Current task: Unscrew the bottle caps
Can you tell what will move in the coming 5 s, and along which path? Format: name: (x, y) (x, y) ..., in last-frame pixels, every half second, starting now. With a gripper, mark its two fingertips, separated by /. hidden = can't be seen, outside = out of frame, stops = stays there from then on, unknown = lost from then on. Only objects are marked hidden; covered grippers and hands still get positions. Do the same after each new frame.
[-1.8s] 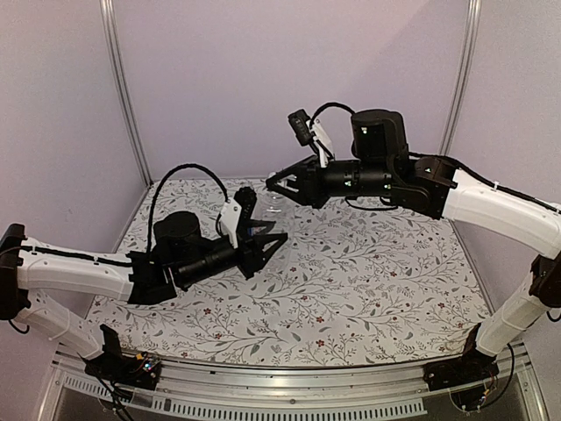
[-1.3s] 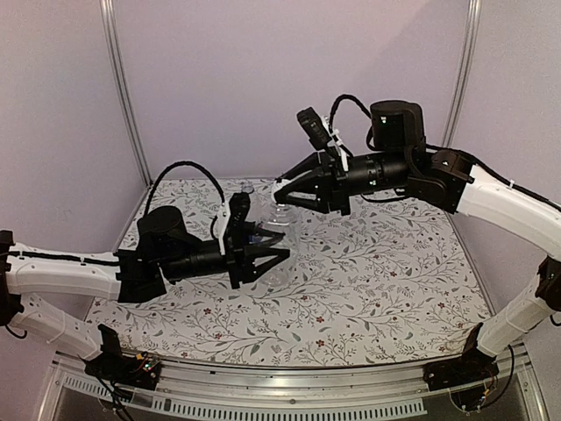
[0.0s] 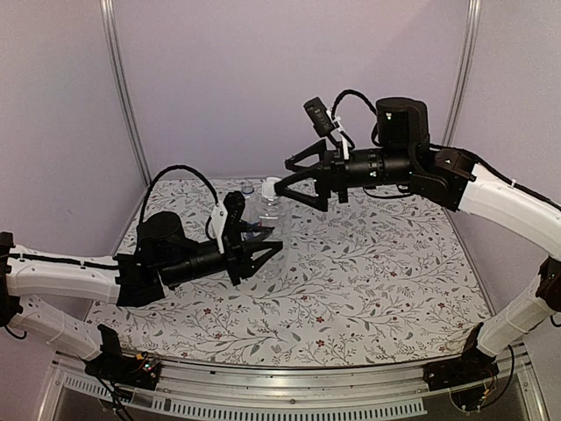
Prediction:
clear unlabelled plastic bottle: (271, 234) (270, 228) (269, 226) (270, 228) (274, 234) (280, 256) (282, 265) (248, 246) (223, 226) stops
white bottle cap: (271, 186) (269, 180) (269, 178) (270, 179) (276, 184) (288, 199) (291, 199) (316, 186) (313, 222) (308, 249) (305, 261)
robot's left gripper: (272, 231)/(280, 243) (270, 223)/(281, 233) (269, 223)/(280, 233) (269, 225)/(280, 235) (272, 228)/(282, 239) (291, 266)/(287, 284) (291, 266)/(287, 283) (257, 244)/(260, 262) (224, 217)/(234, 229) (226, 221)/(237, 233) (227, 221)/(239, 234)
robot's right gripper: (276, 188)/(286, 166) (264, 176)/(281, 166) (259, 187)/(270, 180) (259, 187)/(269, 180) (262, 187)/(267, 182) (289, 220)/(280, 209) (289, 209)/(282, 198) (312, 183)/(315, 177) (307, 222)/(313, 218) (304, 250)/(310, 245) (300, 261)/(307, 256)

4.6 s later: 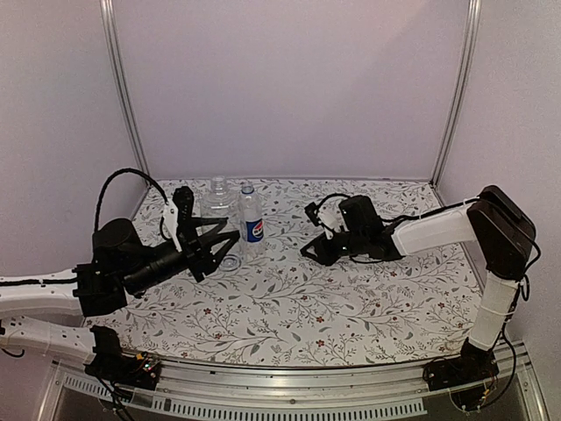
clear unlabelled plastic bottle: (222, 225) (223, 226) (226, 229) (234, 235) (250, 245) (266, 249) (270, 253) (288, 238) (307, 224) (320, 222) (318, 238)
white bottle cap: (308, 253) (304, 262) (302, 273) (302, 279) stops
robot's left gripper: (226, 221)/(238, 233) (227, 222)/(239, 234) (228, 223)/(240, 235) (231, 227)/(244, 241) (246, 238)/(259, 252) (263, 239)/(276, 254) (266, 241)/(279, 257) (264, 241)/(278, 258) (255, 230)/(284, 260) (243, 227)/(274, 254) (241, 228)/(272, 254)
robot's right gripper: (303, 252)/(309, 247) (300, 261)/(306, 256) (298, 271)/(308, 263) (295, 259)/(318, 242) (295, 193)/(312, 172) (270, 204)/(284, 188) (266, 216)/(274, 207) (267, 213)/(271, 209) (291, 195)/(297, 191) (317, 191)/(324, 187) (315, 212)/(322, 209)

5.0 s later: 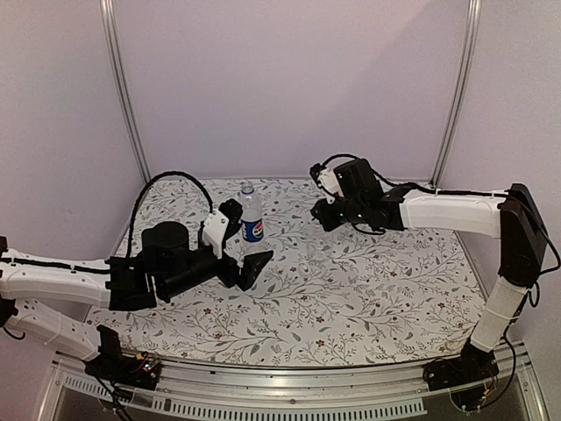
clear unlabelled plastic bottle: (318, 239) (319, 239) (316, 225) (312, 218) (310, 219) (312, 221) (316, 223) (320, 231) stops
robot's left gripper: (241, 228)/(272, 254) (241, 228)/(272, 254) (255, 222)/(288, 247) (285, 217)/(320, 243) (286, 216)/(316, 238) (291, 217)/(315, 235) (267, 222)/(302, 249) (228, 221)/(264, 242) (218, 222)/(254, 243) stops
robot's right gripper: (315, 212)/(322, 209) (316, 212)/(323, 209) (319, 195)/(326, 192) (317, 177)/(324, 177) (314, 185)/(320, 186) (316, 184)/(323, 185) (323, 182)/(331, 182) (317, 202)/(324, 200) (317, 204)/(324, 201) (316, 208)/(327, 203) (308, 214)/(337, 204)

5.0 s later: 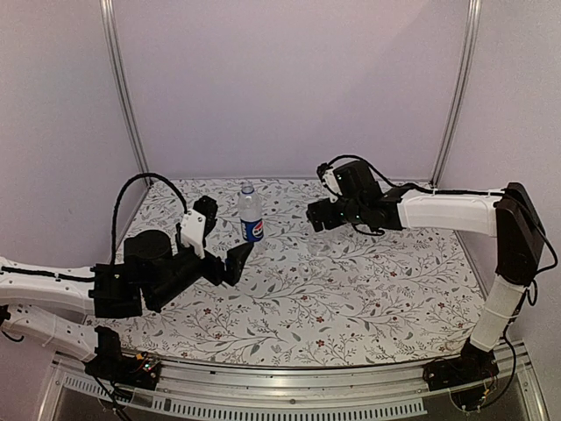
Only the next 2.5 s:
robot's left gripper: (215, 223)/(252, 244) (192, 210)/(228, 225) (154, 178)/(189, 183) (153, 176)/(187, 186) (144, 172)/(178, 182) (143, 172)/(177, 182)
robot's right gripper: (308, 214)/(337, 204) (331, 181)/(364, 174) (384, 166)/(416, 165) (394, 171)/(426, 167) stops

